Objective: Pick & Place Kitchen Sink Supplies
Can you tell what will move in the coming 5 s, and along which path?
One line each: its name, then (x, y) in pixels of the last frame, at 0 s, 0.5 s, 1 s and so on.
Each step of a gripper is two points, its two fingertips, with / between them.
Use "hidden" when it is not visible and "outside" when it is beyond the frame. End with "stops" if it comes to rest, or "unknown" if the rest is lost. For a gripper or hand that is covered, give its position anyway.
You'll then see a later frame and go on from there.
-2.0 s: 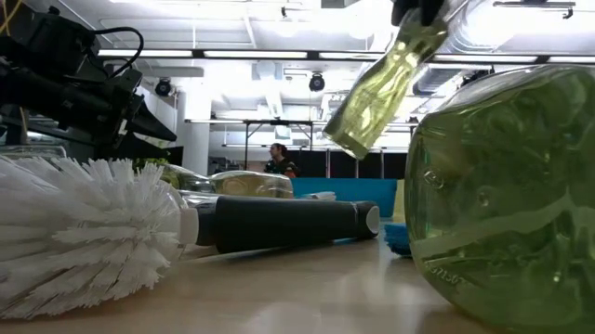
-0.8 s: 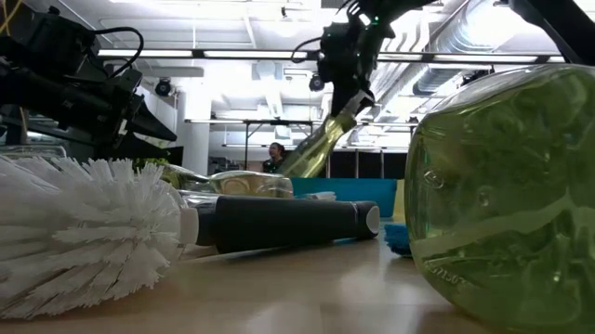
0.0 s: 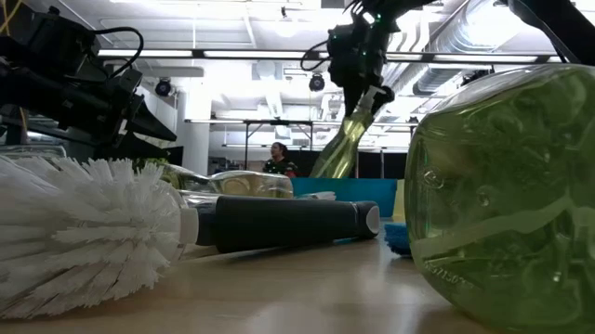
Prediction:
yellow-green soap pump bottle: (344, 143) (354, 127) (363, 140) (365, 138) (384, 138) (388, 140) (387, 143) (386, 145) (380, 148) (373, 153) (369, 156)
robot's right gripper: (351, 114)/(364, 123) (356, 89)/(374, 104) (360, 100)/(383, 114) (362, 100)/(386, 112) (387, 97)/(412, 109) (388, 99)/(413, 111) (387, 103)/(413, 115) (380, 104)/(405, 117) stops

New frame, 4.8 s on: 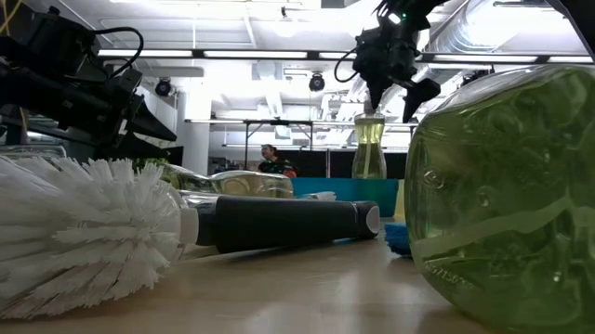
blue sponge: (424, 239) (424, 239) (424, 239) (424, 239) (424, 239) (424, 239) (424, 239) (424, 239) (424, 239) (425, 235) (425, 211)
robot's right gripper: (377, 108)/(405, 122) (381, 90)/(408, 104) (415, 53)/(438, 73) (476, 52)/(487, 84) (509, 83)/(506, 129) (513, 138)/(511, 182) (493, 195)/(501, 229) (485, 200)/(488, 233) (484, 211)/(484, 231) (486, 216)/(487, 233) (484, 239)/(487, 253)

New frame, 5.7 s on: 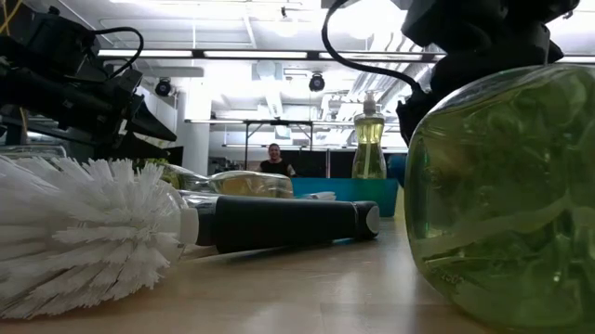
robot's right gripper: (489, 250)/(489, 250) (489, 191)/(489, 191) (503, 134)/(503, 134) (491, 143)/(491, 143) (475, 132)/(475, 132) (488, 143)/(488, 143) (456, 169)/(456, 169) (450, 181)/(450, 181) (455, 181)/(453, 180) (455, 175)/(455, 172) (472, 148)/(481, 145)

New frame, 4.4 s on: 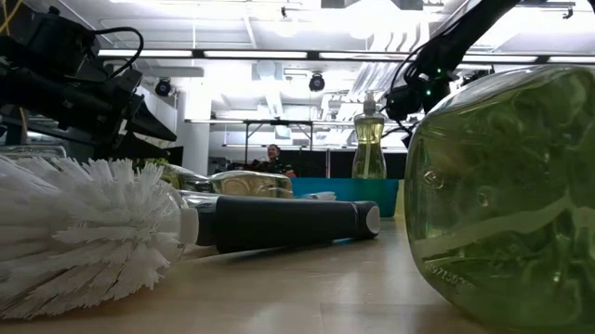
robot's right gripper: (456, 179)/(454, 176) (471, 154)/(478, 149) (483, 137)/(498, 137) (527, 147)/(543, 148) (550, 148)/(571, 150) outside outside outside outside outside (547, 206)/(557, 206)

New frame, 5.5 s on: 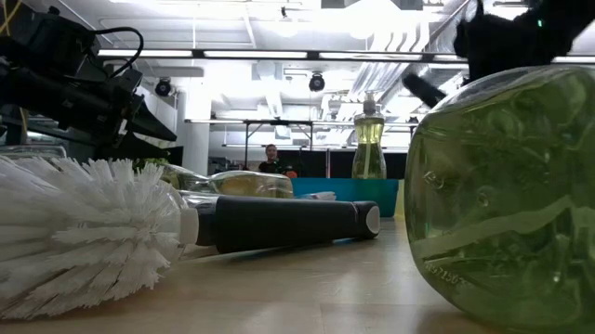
black-handled dish brush with clear head: (457, 119) (426, 61) (423, 50) (411, 43) (372, 35) (331, 29) (328, 21) (329, 21) (320, 27) (316, 32) (313, 37)
robot's left gripper: (167, 154)/(176, 139) (167, 154)/(176, 139) (169, 152)/(177, 136) (188, 98)/(190, 77) (248, 8)/outside outside outside outside outside outside outside
robot's right gripper: (447, 121)/(451, 128) (404, 47)/(404, 59) (396, 25)/(396, 39) (392, 26)/(394, 38) (348, 9)/(349, 22) outside/(307, 10) outside/(306, 7) outside/(311, 9) (297, 7)/(299, 18) stops

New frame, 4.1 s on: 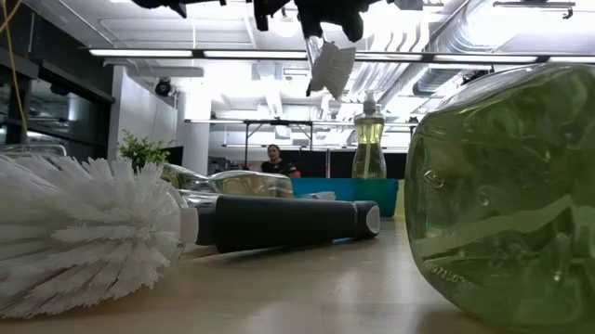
black-handled dish brush with clear head: (318, 29) (315, 33) (312, 37) (310, 42) (278, 73) (247, 105) (216, 124) (199, 139) (200, 153) hidden hidden
robot's left gripper: outside outside outside outside (281, 51)/(286, 42) (257, 79)/(264, 73) (235, 102)/(241, 99) (232, 116)/(235, 119) (236, 136)/(239, 139) (237, 138)/(241, 142) (233, 145)/(236, 150)
robot's right gripper: (297, 6)/(299, 16) (296, 3)/(297, 15) (296, 2)/(298, 15) outside/(324, 23) (390, 10)/(391, 29) (422, 20)/(421, 35) (419, 36)/(429, 40) (419, 36)/(433, 41) (417, 33)/(431, 38) stops

